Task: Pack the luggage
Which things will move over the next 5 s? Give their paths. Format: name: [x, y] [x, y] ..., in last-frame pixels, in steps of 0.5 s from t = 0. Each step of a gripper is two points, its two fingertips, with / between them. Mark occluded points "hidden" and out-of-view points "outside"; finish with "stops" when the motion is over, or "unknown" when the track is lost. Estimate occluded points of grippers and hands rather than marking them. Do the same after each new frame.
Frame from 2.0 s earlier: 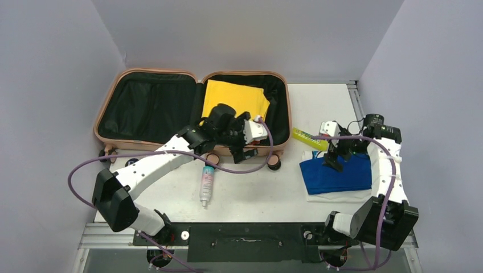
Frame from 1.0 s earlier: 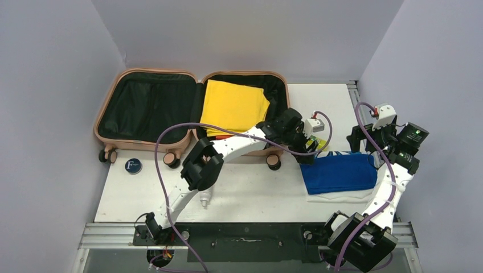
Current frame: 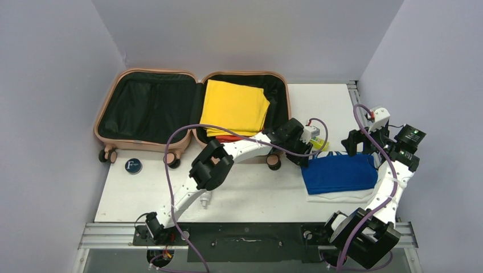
blue folded cloth: [339, 173] [339, 173] [334, 173] [321, 175] [313, 173] [283, 177] [258, 182] [249, 184] stops
white shirt with blue print: [340, 177] [340, 177] [335, 177] [323, 179] stops
robot's left gripper: [303, 164]/[306, 166] [305, 163]/[305, 163] [300, 160]/[300, 160] [284, 169]/[284, 169] [284, 158]/[284, 158] [246, 167]/[247, 167] [220, 170]/[220, 170] [211, 166]/[222, 173] [208, 155]/[220, 164] [215, 147]/[225, 160] [252, 133]/[257, 152]
robot's right gripper: [343, 141]/[364, 132] [343, 141]/[363, 132] [343, 141]/[363, 132] [342, 141]/[361, 132] [341, 144]/[359, 135] [341, 147]/[360, 139] [337, 161]/[353, 157] [331, 150]/[341, 137] [328, 157]/[332, 142] [327, 162]/[328, 148] [330, 160]/[330, 159]

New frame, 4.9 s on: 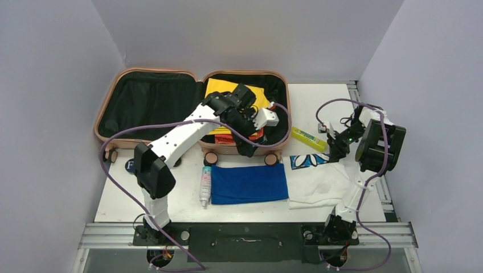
white shirt with blue print: [321, 180] [321, 182] [322, 183] [324, 184] [323, 186] [322, 185] [318, 172] [315, 151] [275, 116] [239, 95] [238, 90]
robot's left gripper: [245, 137]/[251, 155] [287, 145]/[286, 164] [306, 146]/[304, 164] [308, 152]/[304, 169] [312, 159]/[308, 174] [309, 170]/[309, 171] [302, 151]/[301, 153] [302, 136]/[302, 138] [263, 93]/[264, 95] [214, 85]/[215, 86] [216, 92]/[218, 92]
robot's right gripper: [330, 160]/[330, 159] [338, 164]/[338, 162] [343, 166]/[343, 165] [344, 166]/[344, 164] [344, 171]/[344, 170] [344, 172]/[346, 164] [356, 160]/[370, 145] [359, 152]/[378, 141] [362, 147]/[384, 137] stops

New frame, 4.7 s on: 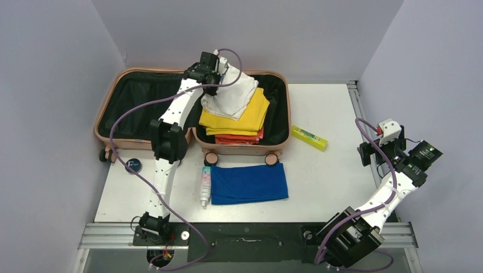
white shirt with blue print: [230, 94] [246, 88] [262, 82] [254, 89] [231, 102] stops
robot's left gripper: [211, 93]/[212, 93] [224, 85]/[225, 85] [259, 73]/[261, 73] [242, 95]/[244, 95] [205, 104]/[215, 98] [207, 95]/[220, 97] [231, 101]/[238, 121] [239, 113]/[241, 125] [241, 114]/[243, 129] [242, 116]/[243, 126] [242, 117]/[243, 120]
robot's right gripper: [359, 147]/[381, 137] [358, 147]/[379, 137] [355, 149]/[376, 140] [354, 149]/[375, 139] [352, 149]/[372, 139] [334, 138]/[350, 121] [317, 137]/[331, 122] stops

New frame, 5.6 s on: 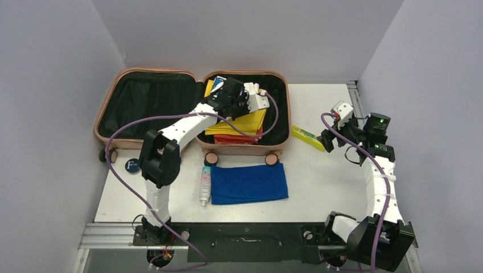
white shirt with blue print: [232, 95] [231, 97] [230, 102] stops
robot's left gripper: [242, 110]/[242, 110] [241, 105]/[241, 106] [240, 101]/[241, 107] [230, 78]/[238, 90] [236, 114]/[241, 119] [235, 117]/[242, 124] [242, 126]/[249, 134] [213, 73]/[225, 76] [224, 89]/[233, 87] [209, 85]/[223, 85] [214, 119]/[224, 133]
robot's right gripper: [318, 136]/[333, 122] [318, 136]/[333, 122] [318, 136]/[333, 122] [315, 137]/[329, 123] [299, 101]/[312, 91] [252, 77]/[258, 75] [245, 87]/[251, 86] [264, 74]/[271, 71] [279, 96]/[287, 90] [278, 105]/[285, 97] [278, 133]/[281, 119]

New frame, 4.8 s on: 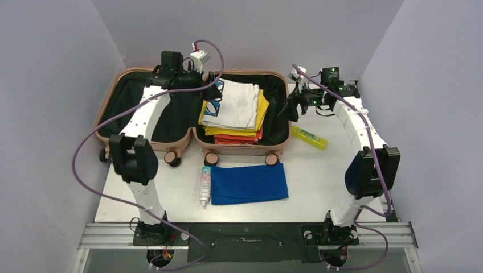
blue folded cloth: [249, 184] [249, 184] [249, 184] [249, 184] [249, 184] [249, 185] [251, 186] [255, 182] [259, 179] stops
robot's left gripper: [209, 88]/[221, 96] [225, 152]/[231, 169] [234, 165]/[235, 185] [234, 170]/[235, 190] [236, 168]/[236, 188] [245, 148]/[246, 169] [265, 152]/[262, 171] [274, 162]/[270, 180] [278, 158]/[276, 174] [279, 160]/[277, 170] [279, 161]/[278, 169]
robot's right gripper: [278, 115]/[284, 104] [292, 152]/[296, 142] [288, 163]/[293, 159] [279, 170]/[281, 168] [280, 170]/[280, 169] [280, 173]/[280, 173] [282, 175]/[282, 174] [281, 163]/[281, 163] [282, 156]/[282, 155] stops

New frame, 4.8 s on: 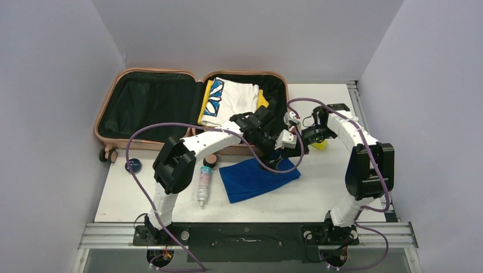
blue folded cloth: [259, 179] [259, 178] [263, 172] [255, 161] [253, 150] [246, 128] [240, 116] [236, 111] [235, 107] stops
robot's left gripper: [279, 158]/[277, 171] [278, 162]/[278, 163] [281, 152]/[281, 152] [262, 139]/[262, 140] [253, 126]/[253, 127] [239, 103]/[240, 104] [233, 94]/[234, 95] [225, 90]/[225, 90] [227, 84]/[229, 85] [217, 75]/[232, 85] [216, 75]/[232, 85]
robot's right gripper: [281, 156]/[281, 156] [281, 155]/[281, 154] [287, 148]/[292, 132] [308, 137]/[315, 123] [308, 141]/[313, 129] [300, 138]/[309, 126] [299, 139]/[308, 128] stops

